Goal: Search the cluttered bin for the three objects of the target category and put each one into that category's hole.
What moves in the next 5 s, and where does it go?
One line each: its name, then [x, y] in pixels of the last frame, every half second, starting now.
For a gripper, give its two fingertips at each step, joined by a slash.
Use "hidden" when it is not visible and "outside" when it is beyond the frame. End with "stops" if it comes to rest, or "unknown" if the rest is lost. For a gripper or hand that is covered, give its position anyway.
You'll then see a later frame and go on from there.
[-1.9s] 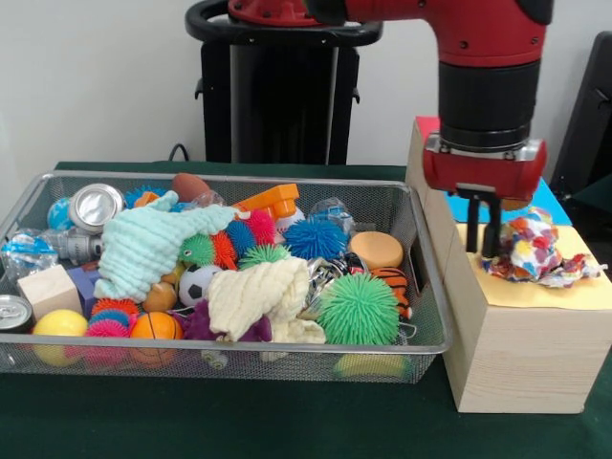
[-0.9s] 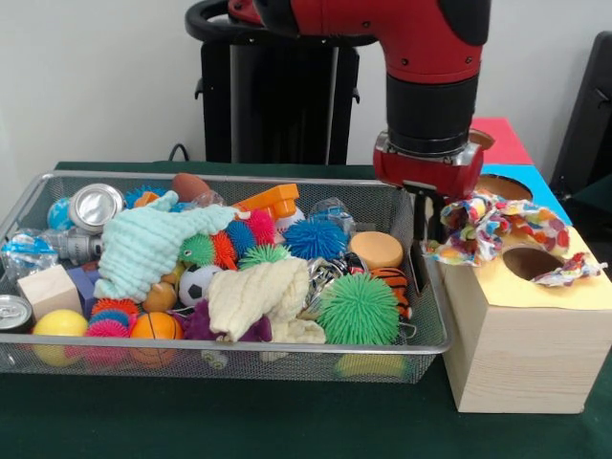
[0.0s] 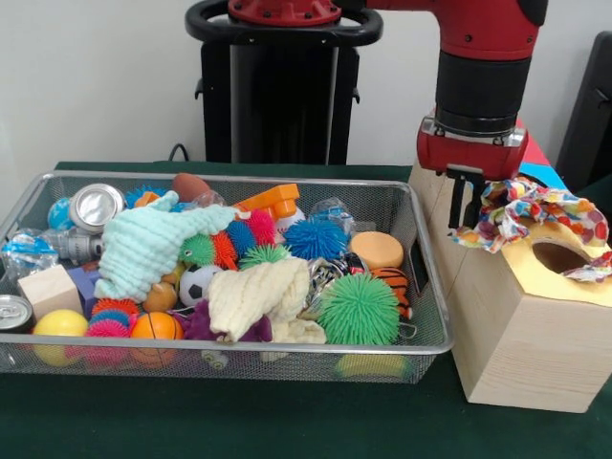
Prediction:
large crumpled polka-dot paper: [527, 214] [516, 217] [486, 212] [479, 199] [477, 203] stops
wooden sorting box with three holes: [529, 267] [522, 270] [512, 272] stops
gripper: [456, 228]/[456, 228] [447, 227]/[447, 227] [370, 237]/[370, 237] [272, 248]/[272, 248] [282, 249]/[282, 249] [309, 247]/[309, 247] [316, 234]/[316, 234] [314, 198]/[314, 198] [317, 198]/[317, 198] [328, 203]/[328, 203] [332, 206]/[332, 206]

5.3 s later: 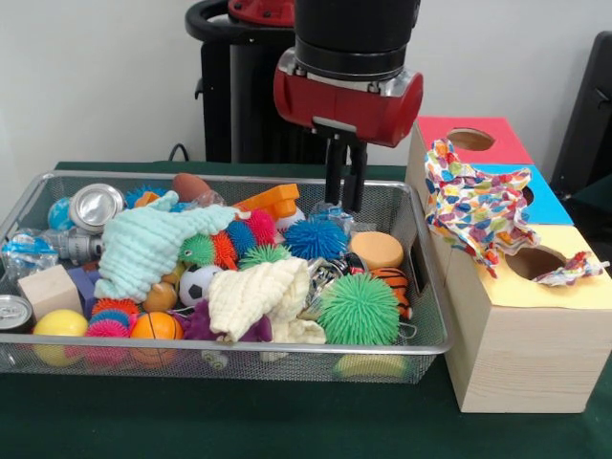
gripper: [334, 206]/[334, 206] [359, 210]/[359, 210] [384, 182]/[384, 182] [398, 139]/[398, 139] [437, 127]/[437, 127] [462, 122]/[462, 122] [471, 101]/[471, 101] [477, 89]/[477, 89] [483, 88]/[483, 88] [462, 103]/[462, 103] [441, 125]/[441, 125]

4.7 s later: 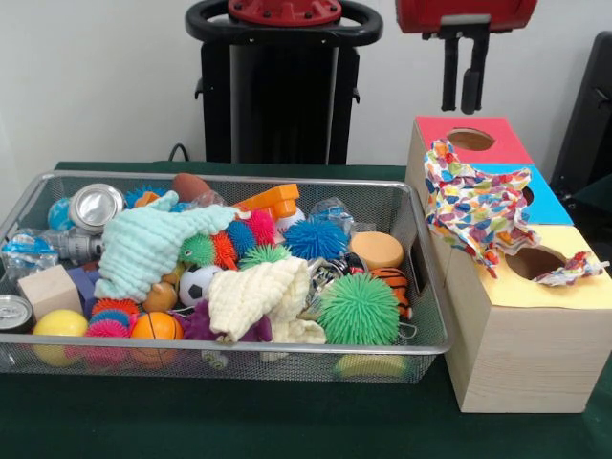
gripper: [453, 112]/[453, 112] [440, 138]/[440, 138] [442, 171]/[442, 171] [454, 183]/[445, 184] [476, 179]/[428, 183] [475, 179]/[427, 183] [473, 195]/[427, 198] [464, 219]/[418, 223] [448, 222]/[404, 226] [447, 228]/[405, 232] [453, 236]/[412, 241]

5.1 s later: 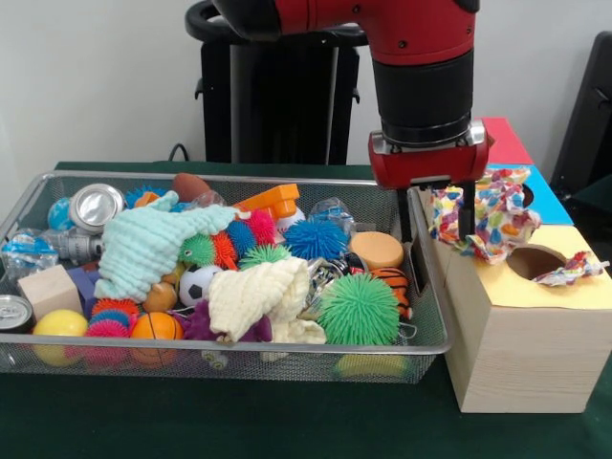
large crumpled polka-dot paper: [483, 212] [489, 210] [491, 207] [493, 204] stops
gripper: [457, 238]/[416, 243] [455, 238]/[455, 238] [458, 228]/[458, 228] [492, 213]/[492, 213] [562, 199]/[562, 199] [609, 200]/[568, 211] [592, 206]/[551, 216] [576, 201]/[535, 210] [573, 190]/[531, 198] [538, 170]/[499, 177] [493, 169]/[455, 173]

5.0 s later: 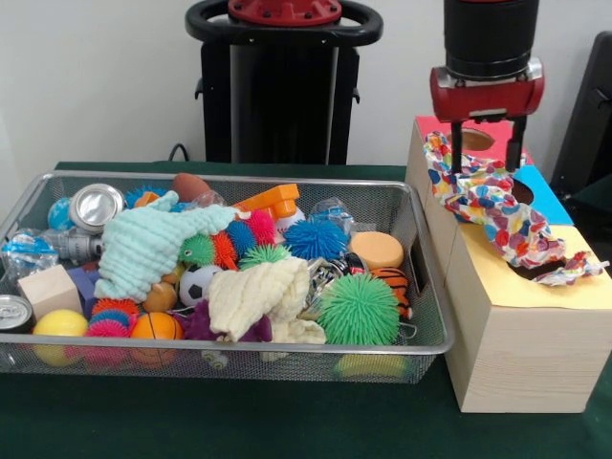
large crumpled polka-dot paper: [492, 201] [496, 201] [503, 203] [522, 202] [533, 213] [534, 222] [530, 224] [530, 224] [533, 225] [534, 225] [527, 213]
gripper: [503, 168]/[464, 173] [467, 177]/[430, 179] [462, 196]/[428, 198] [469, 219]/[436, 220] [474, 230]/[440, 231] [477, 234]/[442, 235] [464, 234]/[441, 234] [463, 233]/[441, 233] [476, 232]/[441, 232] [478, 231]/[442, 231] [483, 201]/[447, 200]

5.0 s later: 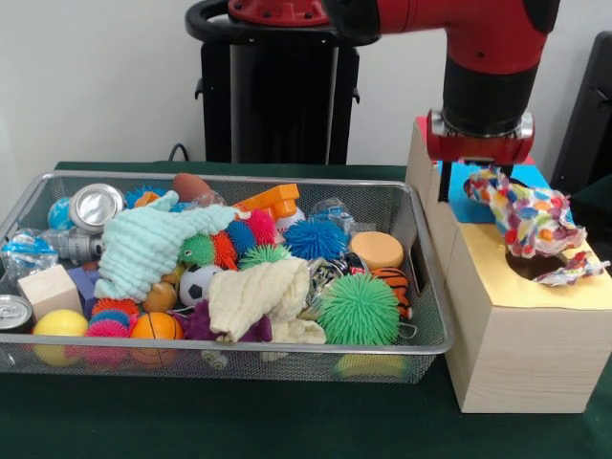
large crumpled polka-dot paper: [527, 213] [539, 165] [559, 162] [591, 177] [603, 204] [582, 238] [547, 262] [537, 264] [544, 262] [532, 260] [489, 257]
gripper: [483, 204]/[446, 203] [502, 156]/[462, 155] [524, 145]/[481, 144] [573, 168]/[524, 168] [601, 187]/[547, 187] [556, 226]/[503, 225] [510, 244]/[460, 241] [521, 243]/[471, 240] [552, 222]/[505, 221] [537, 196]/[492, 195] [506, 192]/[462, 190]

